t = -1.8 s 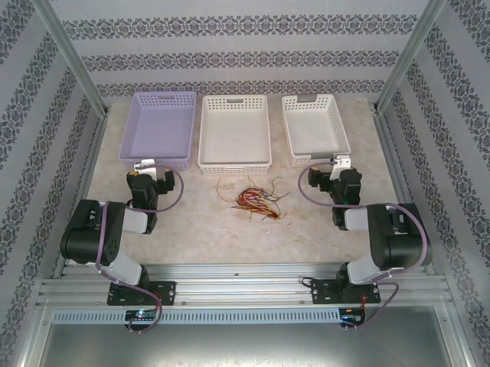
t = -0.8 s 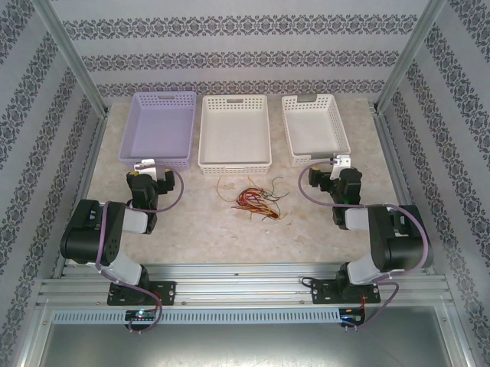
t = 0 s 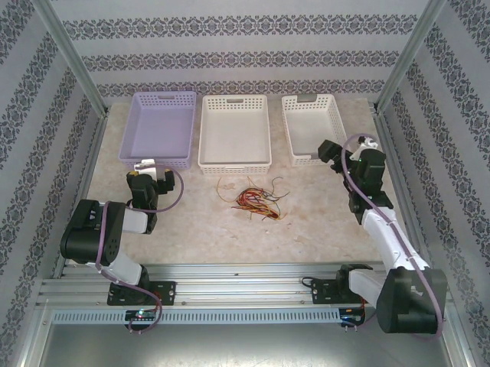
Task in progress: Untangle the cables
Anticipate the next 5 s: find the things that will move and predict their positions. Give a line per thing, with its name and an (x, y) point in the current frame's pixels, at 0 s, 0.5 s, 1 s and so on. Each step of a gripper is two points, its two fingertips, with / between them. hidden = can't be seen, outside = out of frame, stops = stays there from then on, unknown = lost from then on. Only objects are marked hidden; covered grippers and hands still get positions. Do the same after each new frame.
red cable: (253, 200) (253, 200) (253, 200) (253, 200) (253, 200) (253, 200) (253, 200) (252, 204) (251, 209) (250, 215) (248, 216)
yellow cable: (259, 204) (259, 204) (259, 204) (259, 204) (259, 204) (259, 204) (259, 204) (257, 207) (255, 212) (253, 217) (250, 217)
bundle of red, yellow and black cables: (256, 200) (256, 200) (256, 200) (256, 200) (256, 200) (256, 200) (256, 200) (255, 203) (253, 208) (251, 213) (248, 214)
robot's left gripper: (139, 171)/(165, 169) (139, 171)/(165, 169) (140, 167)/(167, 166) (149, 155)/(173, 146) (192, 202)/(216, 197) (214, 212)/(236, 209) (233, 204)/(252, 201) (238, 206)/(252, 203) (245, 206)/(246, 206) (235, 216)/(236, 216) (239, 211)/(240, 211)
robot's right gripper: (325, 143)/(345, 154) (313, 159)/(334, 169) (297, 183)/(323, 188) (280, 198)/(307, 197) (277, 209)/(303, 209) (280, 219)/(305, 220) (277, 222)/(301, 222) (274, 226)/(298, 225) (270, 227)/(294, 228) (265, 223)/(285, 225) (254, 224)/(268, 222)

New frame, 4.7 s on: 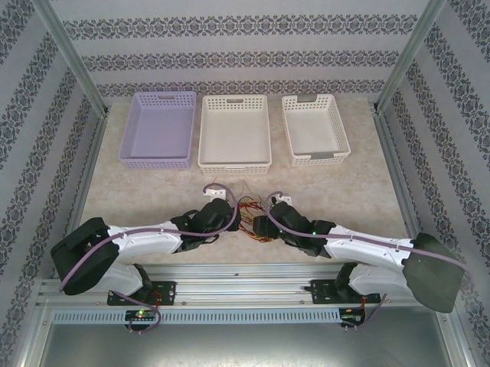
red cable: (250, 217) (247, 215) (244, 212) (249, 211) (257, 208) stops
yellow cable: (252, 219) (248, 216) (245, 214) (250, 212) (260, 209) stops
bundle of red, yellow and black cables: (250, 215) (246, 213) (243, 210) (248, 208) (257, 204) (253, 206) (254, 208) stops
robot's left gripper: (237, 212)/(238, 212) (239, 212)/(240, 212) (236, 214)/(237, 214) (234, 214)/(235, 214) (227, 210)/(228, 210) (223, 213)/(224, 213) (226, 216)/(227, 216) (227, 216)/(228, 216) (229, 215)/(230, 215) (229, 215)/(230, 215) (234, 217)/(234, 217)
robot's right gripper: (257, 222)/(273, 222) (254, 222)/(267, 220) (254, 218)/(260, 217) (265, 213)/(265, 213) (290, 202)/(291, 203) (293, 210)/(301, 213) (287, 216)/(297, 219) (252, 225)/(263, 226) (247, 231)/(259, 231) (246, 224)/(258, 226) (255, 211)/(266, 216)

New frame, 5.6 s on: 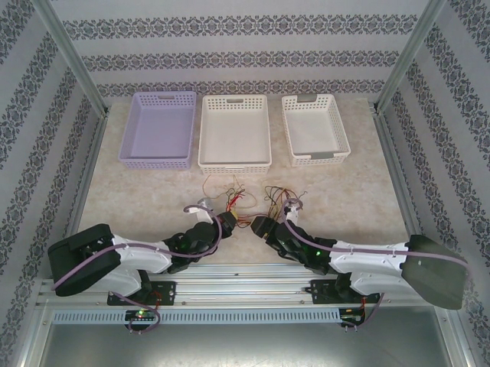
red cable: (256, 209) (258, 207) (260, 204) (268, 197) (272, 191) (254, 197) (241, 212) (240, 221) (239, 223) (238, 220) (234, 222)
yellow cable: (260, 207) (261, 205) (263, 202) (271, 192) (276, 183) (255, 189) (242, 202) (243, 209) (239, 212) (236, 210) (230, 215)
bundle of red, yellow and black cables: (257, 205) (259, 203) (260, 200) (266, 191) (270, 183) (251, 188) (238, 201) (237, 209) (234, 211) (230, 211) (224, 214)
robot's left gripper: (233, 213)/(234, 213) (236, 213)/(236, 213) (241, 215)/(241, 215) (239, 219)/(243, 217) (210, 203)/(222, 202) (207, 198)/(226, 197) (216, 191)/(230, 188) (215, 184)/(229, 179) (222, 181)/(226, 180) (216, 183)/(216, 183) (207, 186)/(208, 186)
robot's right gripper: (253, 222)/(264, 230) (254, 215)/(265, 224) (258, 211)/(265, 218) (268, 205)/(269, 205) (281, 198)/(281, 198) (259, 201)/(259, 201) (255, 210)/(255, 210) (252, 217)/(252, 217) (250, 220)/(250, 219) (253, 209)/(254, 209) (254, 207)/(262, 203)

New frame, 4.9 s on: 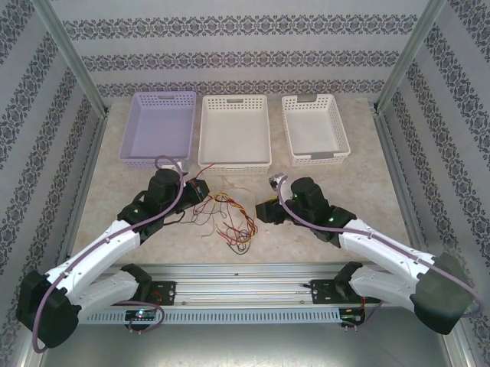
red cable: (234, 222) (234, 222) (234, 222) (233, 222) (234, 222) (239, 220) (273, 196) (303, 191) (324, 185) (327, 179) (315, 157)
yellow cable: (230, 215) (230, 215) (230, 215) (229, 214) (229, 214) (230, 213) (239, 199) (237, 199) (229, 208) (222, 212) (229, 212)
bundle of red, yellow and black cables: (224, 214) (224, 214) (223, 213) (221, 213) (221, 213) (222, 212) (229, 201) (228, 200) (217, 205) (214, 211) (222, 213)
robot's left gripper: (207, 185)/(208, 185) (208, 186)/(208, 186) (208, 185)/(208, 185) (207, 184)/(208, 184) (207, 184)/(208, 184) (202, 192)/(203, 192) (198, 194)/(199, 194) (186, 191)/(186, 191) (158, 188)/(159, 188) (161, 193)/(162, 193) (177, 190)/(181, 189)
robot's right gripper: (255, 208)/(263, 203) (231, 226)/(237, 221) (225, 219)/(229, 217) (229, 218)/(239, 212) (226, 220)/(232, 216) (245, 205)/(245, 205) (289, 189)/(289, 189) (323, 184)/(324, 184) (350, 186)/(350, 186) (343, 180)/(343, 180) (331, 157)/(331, 157)

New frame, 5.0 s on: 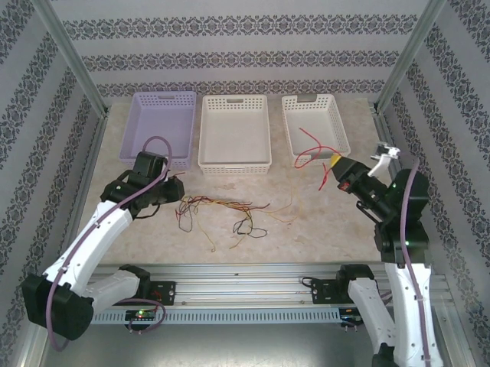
red cable: (315, 157) (275, 166) (262, 158) (247, 157) (239, 158) (240, 157) (273, 148) (317, 134) (278, 129) (241, 127) (235, 128)
yellow cable: (229, 212) (239, 212) (246, 212) (251, 213) (251, 215) (246, 234) (242, 227) (225, 214) (219, 214) stops
bundle of red, yellow and black cables: (222, 213) (233, 212) (242, 211) (248, 213) (249, 216) (246, 231) (242, 225) (226, 211) (221, 212) stops
robot's left gripper: (176, 190)/(181, 189) (197, 182)/(215, 180) (214, 181)/(232, 183) (229, 186)/(247, 192) (232, 186)/(245, 191) (236, 186)/(237, 187) (230, 176)/(232, 176) (209, 163)/(211, 163) (199, 167)/(200, 167) stops
robot's right gripper: (332, 157)/(332, 157) (285, 163)/(285, 163) (277, 153)/(277, 153) (256, 155)/(256, 155) (252, 154)/(252, 154) (253, 154)/(253, 154) (286, 138)/(286, 138) (332, 118)/(332, 118) (284, 123)/(284, 123) (240, 109)/(240, 110) (238, 115)/(249, 116)

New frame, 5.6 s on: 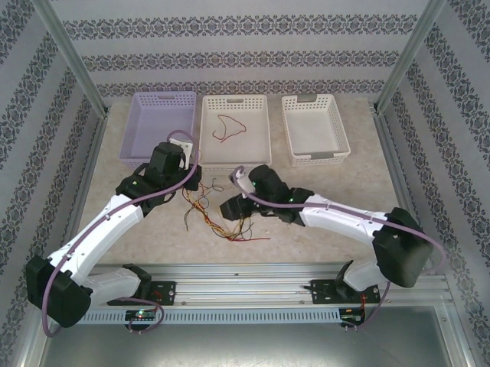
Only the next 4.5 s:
yellow cable: (215, 216) (215, 216) (213, 216) (222, 210) (232, 204) (244, 197) (265, 182) (292, 169) (353, 160) (288, 144)
bundle of red, yellow and black cables: (217, 214) (216, 215) (214, 215) (217, 214) (221, 213) (224, 210) (225, 197) (221, 189) (189, 210) (177, 203)
robot's left gripper: (196, 169)/(198, 169) (195, 169)/(201, 170) (187, 167)/(209, 171) (184, 166)/(212, 167) (209, 201)/(232, 203) (228, 218)/(239, 221) (233, 209)/(234, 209) (221, 186)/(222, 186) (190, 200)/(192, 200) (176, 195)/(177, 195)
robot's right gripper: (220, 209)/(231, 203) (208, 220)/(214, 216) (208, 213)/(208, 213) (231, 183)/(231, 183) (244, 160)/(244, 160) (245, 153)/(245, 153) (281, 139)/(281, 139) (322, 135)/(322, 136) (359, 123)/(359, 123) (302, 111)/(303, 111)

